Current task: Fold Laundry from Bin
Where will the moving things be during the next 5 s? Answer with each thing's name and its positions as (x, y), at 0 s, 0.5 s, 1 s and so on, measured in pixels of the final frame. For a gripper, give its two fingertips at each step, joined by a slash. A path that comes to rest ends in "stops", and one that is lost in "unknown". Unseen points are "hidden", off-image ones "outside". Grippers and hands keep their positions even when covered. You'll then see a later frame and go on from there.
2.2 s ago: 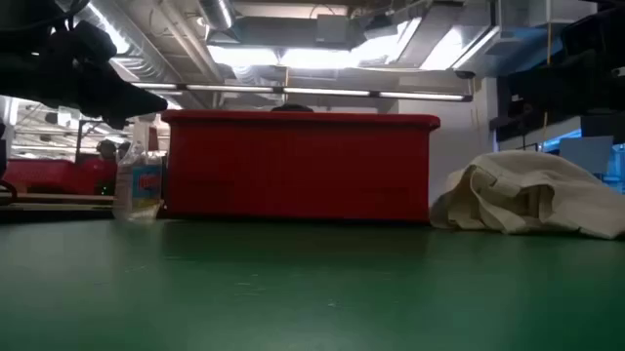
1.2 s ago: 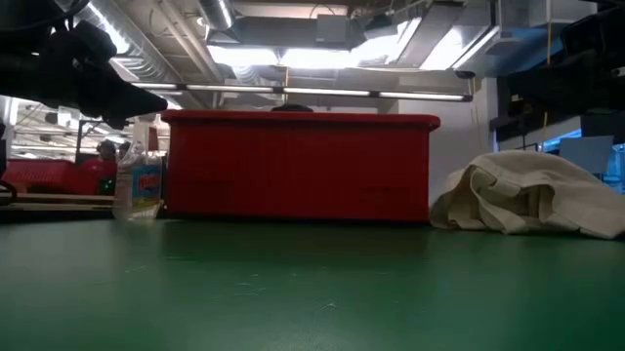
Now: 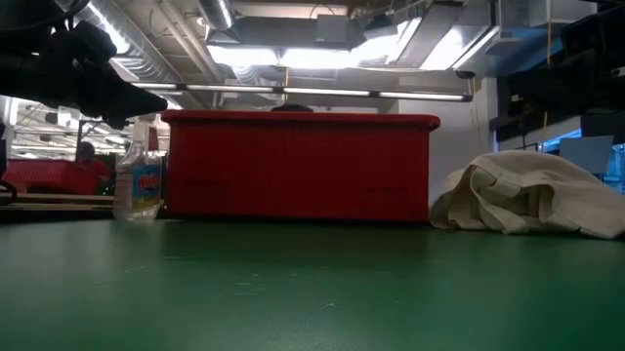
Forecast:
left gripper: (167, 100)/(166, 106) (167, 100)/(166, 106) (167, 100)/(166, 106) (167, 100)/(166, 106) (167, 100)/(166, 106) (168, 99)/(167, 105) (169, 88)/(168, 94) (171, 75)/(170, 82) (172, 71)/(171, 78) (173, 72)/(170, 85) (174, 62)/(171, 76)
right gripper: (508, 78)/(510, 85) (508, 78)/(510, 85) (508, 78)/(510, 85) (508, 78)/(510, 85) (508, 78)/(510, 85) (508, 78)/(510, 85) (508, 78)/(510, 85) (508, 78)/(510, 85) (508, 78)/(510, 85) (508, 78)/(510, 85) (497, 59)/(499, 66)

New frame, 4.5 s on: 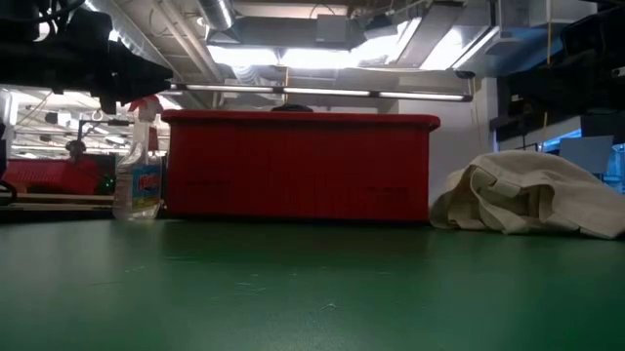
dark shorts: (294, 151) (294, 151) (294, 151) (294, 151) (294, 151) (294, 151) (294, 151) (294, 141) (306, 113) (320, 80) (338, 55)
left gripper: (173, 72)/(170, 85) (174, 62)/(171, 76) (175, 52)/(173, 68) (179, 42)/(176, 59) (178, 40)/(175, 57) (178, 41)/(175, 57) (178, 41)/(175, 57) (178, 41)/(175, 57) (191, 31)/(188, 48) (207, 18)/(204, 35) (225, 22)/(221, 38)
right gripper: (508, 78)/(510, 85) (497, 59)/(499, 66) (487, 41)/(488, 47) (445, 27)/(447, 33) (353, 41)/(359, 48) (293, 79)/(304, 83) (284, 110)/(294, 113) (288, 95)/(295, 98) outside outside outside

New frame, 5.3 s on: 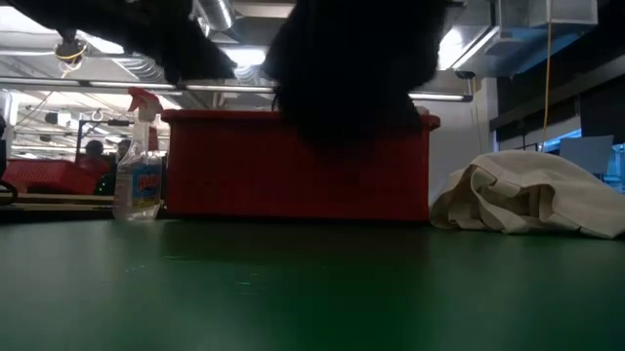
dark shorts: (355, 57) (320, 161) (318, 193) (318, 193) (318, 193) (297, 194) (262, 194) (227, 195) (341, 147) (387, 124) (328, 137)
left gripper: (236, 64)/(234, 77) (200, 117)/(190, 125) (195, 122)/(182, 129) (201, 120)/(186, 127) (195, 149)/(180, 156) (195, 164)/(182, 169) (203, 158)/(191, 163) (211, 151)/(201, 156) (251, 63)/(239, 68) (273, 29)/(262, 34) (270, 74)/(261, 82)
right gripper: outside outside outside (459, 84)/(491, 78) (441, 114)/(470, 115) (415, 145)/(438, 150) (391, 166)/(405, 172) (367, 188)/(373, 194) outside outside outside

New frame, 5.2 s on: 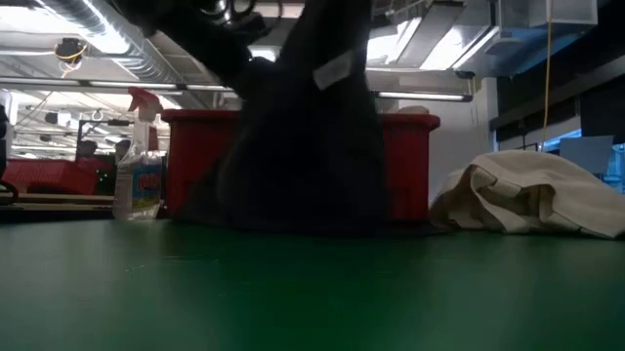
dark shorts: (305, 142) (308, 139) (318, 147) (321, 151) (324, 156) (326, 159) (327, 162) (291, 163) (242, 168) (226, 175) (211, 175)
left gripper: (269, 93)/(261, 100) (284, 47)/(278, 59) (286, 61)/(280, 74) (283, 85)/(275, 97) (290, 101)/(280, 112) (301, 122)/(292, 132) (313, 147)/(308, 154) (236, 97)/(229, 102) (160, 85)/(152, 89) (154, 93)/(146, 98) (154, 83)/(147, 88)
right gripper: outside outside outside outside (324, 14)/(329, 20) (323, 20)/(329, 27) (322, 31)/(328, 37) (341, 65)/(347, 70) (362, 104)/(369, 106) (393, 141)/(400, 143) (414, 199)/(422, 204)

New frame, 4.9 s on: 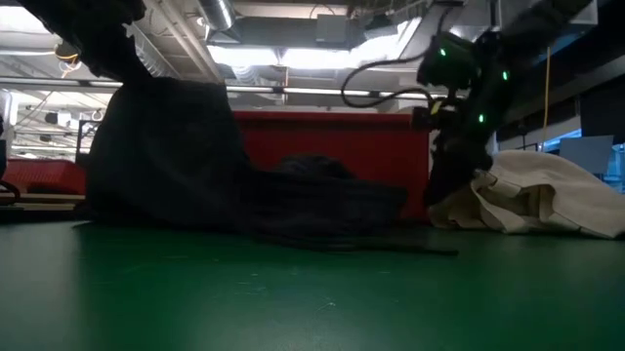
dark shorts: (213, 175) (206, 174) (211, 160) (230, 136) (253, 108) (277, 80) (293, 85) (296, 97) (261, 123) (271, 110) (308, 89)
left gripper: (153, 84)/(146, 89) (154, 82)/(147, 87) (160, 57)/(154, 62) outside outside outside outside outside outside outside outside
right gripper: (424, 202)/(433, 206) (385, 193)/(392, 200) (393, 153)/(399, 160) outside outside outside outside outside (406, 17)/(411, 24) outside outside

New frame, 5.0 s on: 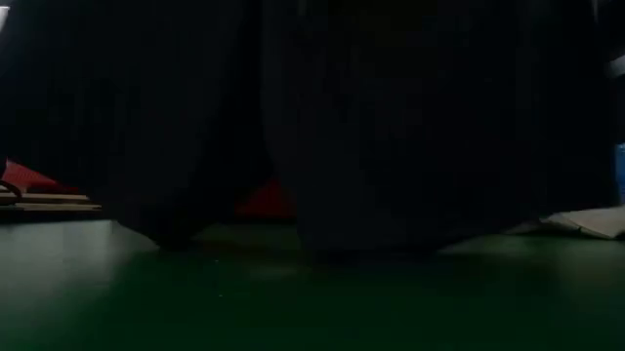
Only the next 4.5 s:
dark shorts: (311, 88) (314, 185) (301, 190) (293, 195) (289, 205) (289, 215) (295, 220) (309, 236) (319, 254) (317, 255)
left gripper: outside (156, 23)/(146, 28) (164, 97)/(155, 101) (167, 105)/(159, 111) (178, 117)/(166, 122) (163, 146)/(148, 151) (95, 204)/(83, 208) (60, 232)/(48, 235) outside (171, 118)/(156, 121)
right gripper: outside (457, 35)/(467, 40) (462, 135)/(469, 139) (430, 136)/(436, 141) (412, 142)/(420, 147) (417, 154)/(427, 159) (444, 196)/(455, 201) (475, 239)/(492, 243) outside (423, 119)/(432, 128)

